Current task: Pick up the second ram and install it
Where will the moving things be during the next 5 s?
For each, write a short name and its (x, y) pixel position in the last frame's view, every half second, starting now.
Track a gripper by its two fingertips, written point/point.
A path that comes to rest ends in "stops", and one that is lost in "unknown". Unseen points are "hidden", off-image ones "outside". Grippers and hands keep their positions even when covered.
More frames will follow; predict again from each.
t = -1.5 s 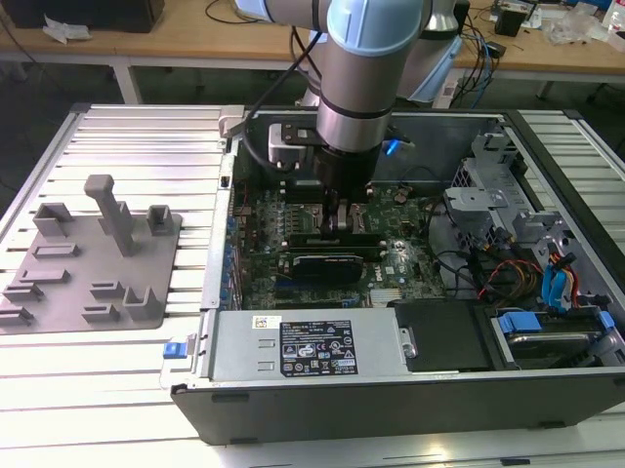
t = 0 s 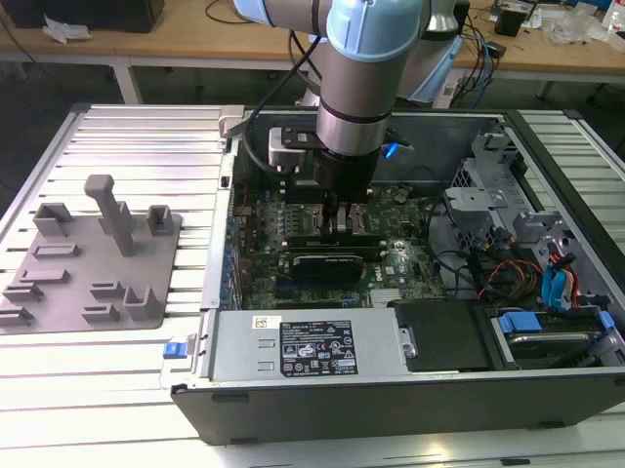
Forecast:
gripper: (325, 252)/(325, 254) (326, 242)/(326, 246) (334, 240)/(334, 244) (336, 240)/(336, 244) (337, 242)/(337, 242) (338, 242)/(338, 242) (339, 242)/(339, 242) (341, 242)/(341, 242) (347, 241)/(347, 241) (356, 241)/(356, 241) (362, 241)/(362, 241)

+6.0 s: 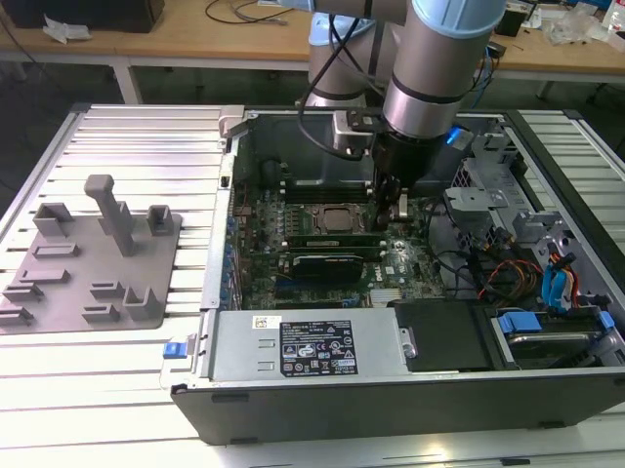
gripper: (375, 241)/(375, 241) (374, 244)/(374, 244) (373, 246)/(373, 246) (372, 247)/(372, 247) (372, 248)/(372, 248) (372, 249)/(372, 249) (372, 249)/(372, 249) (373, 244)/(373, 244) (375, 239)/(375, 239) (369, 239)/(369, 239) (355, 239)/(355, 239)

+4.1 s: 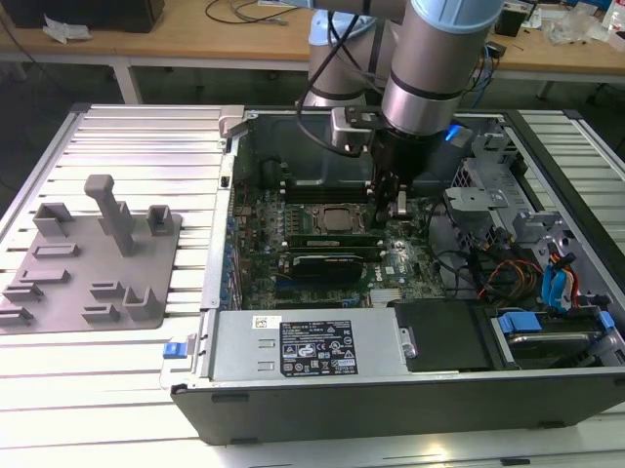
gripper: (374, 239)/(374, 239) (367, 239)/(367, 239) (352, 239)/(352, 239) (322, 240)/(322, 240) (318, 241)/(318, 241) (316, 244)/(316, 244) (313, 248)/(313, 248) (312, 251)/(312, 251) (312, 251)/(312, 251) (313, 242)/(313, 242) (316, 239)/(316, 239)

